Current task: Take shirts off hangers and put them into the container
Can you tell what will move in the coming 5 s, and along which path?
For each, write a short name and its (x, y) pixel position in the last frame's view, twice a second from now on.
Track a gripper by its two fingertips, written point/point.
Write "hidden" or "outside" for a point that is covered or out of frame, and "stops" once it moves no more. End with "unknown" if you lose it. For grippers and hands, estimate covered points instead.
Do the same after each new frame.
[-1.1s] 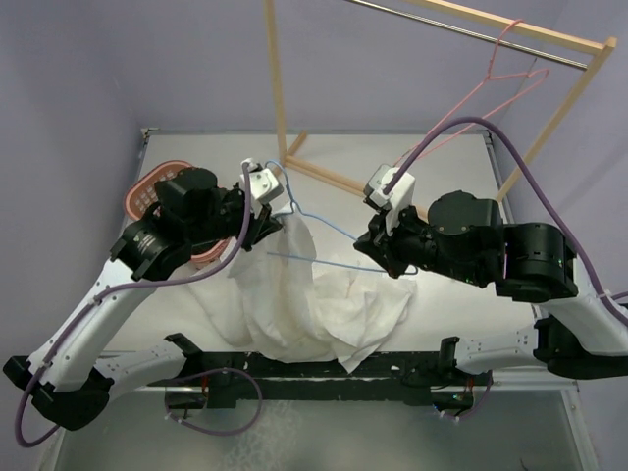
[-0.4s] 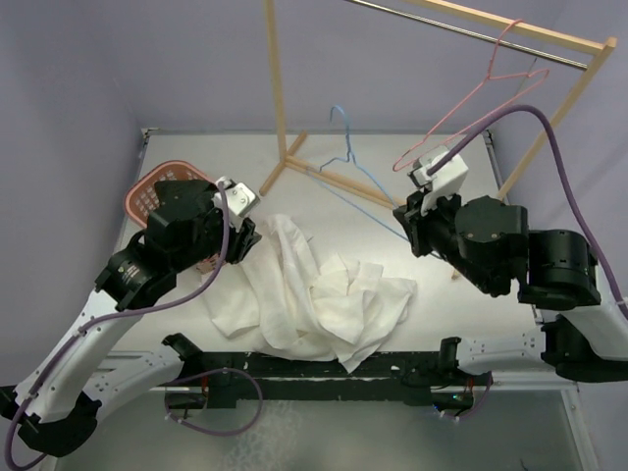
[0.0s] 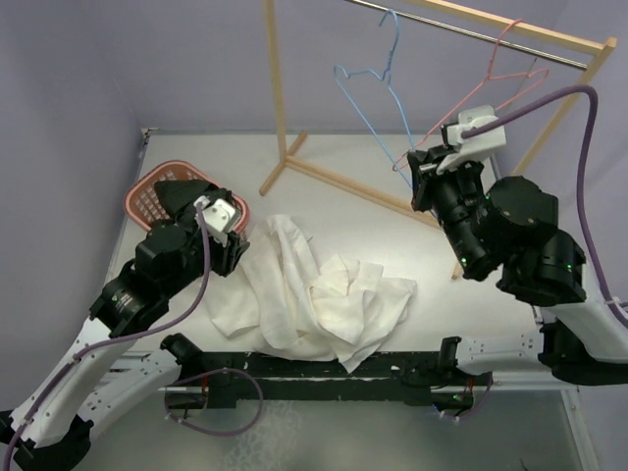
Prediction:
white shirt: (307, 297) (307, 297) (307, 297) (307, 297) (307, 297) (307, 297) (307, 297) (310, 298) (311, 296) (286, 253) (224, 163)
blue wire hanger: (383, 112) (372, 89) (381, 71) (382, 66) (377, 63) (368, 75) (364, 73) (364, 72) (365, 72) (366, 72) (362, 69)
robot's left gripper: (237, 233)/(249, 241) (234, 236)/(246, 244) (235, 237)/(246, 244) (234, 237)/(247, 245) (248, 240)/(272, 259) (267, 261)/(294, 272) (279, 291)/(314, 295) (277, 299)/(310, 298) (297, 299)/(297, 299) (272, 210)/(272, 210) (200, 103)/(200, 103)
robot's right gripper: (410, 148)/(410, 148) (385, 108)/(385, 108) (401, 92)/(401, 92) (400, 87)/(400, 87) (375, 116)/(400, 112) (392, 196)/(415, 187) (383, 222)/(404, 215) (400, 227)/(420, 219) (405, 229)/(425, 223) stops

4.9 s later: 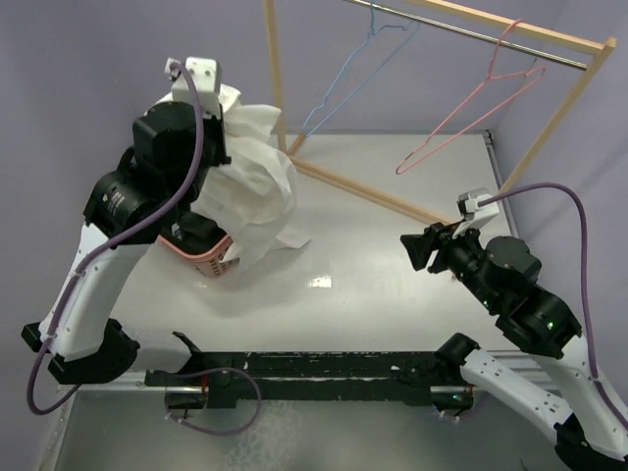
white shirt: (238, 177) (187, 126) (135, 79) (149, 113) (172, 153) (186, 187) (194, 201) (198, 203) (202, 205) stops
robot's left gripper: (216, 124)/(216, 124) (141, 47)/(141, 47) outside (82, 3)/(82, 3) (166, 112)/(166, 112) (180, 185)/(181, 185) (195, 223)/(197, 222) (204, 238)/(207, 235) (167, 207)/(188, 195) (216, 203)/(234, 200) (232, 218)/(247, 223)
robot's right gripper: (403, 233)/(423, 227) (398, 230)/(418, 224) (386, 232)/(406, 225) (377, 228)/(397, 221) (373, 229)/(392, 222) (375, 238)/(393, 231) (376, 242)/(395, 236) (376, 243)/(395, 237) (371, 243)/(390, 237) (357, 250)/(375, 244) (371, 260)/(389, 255)

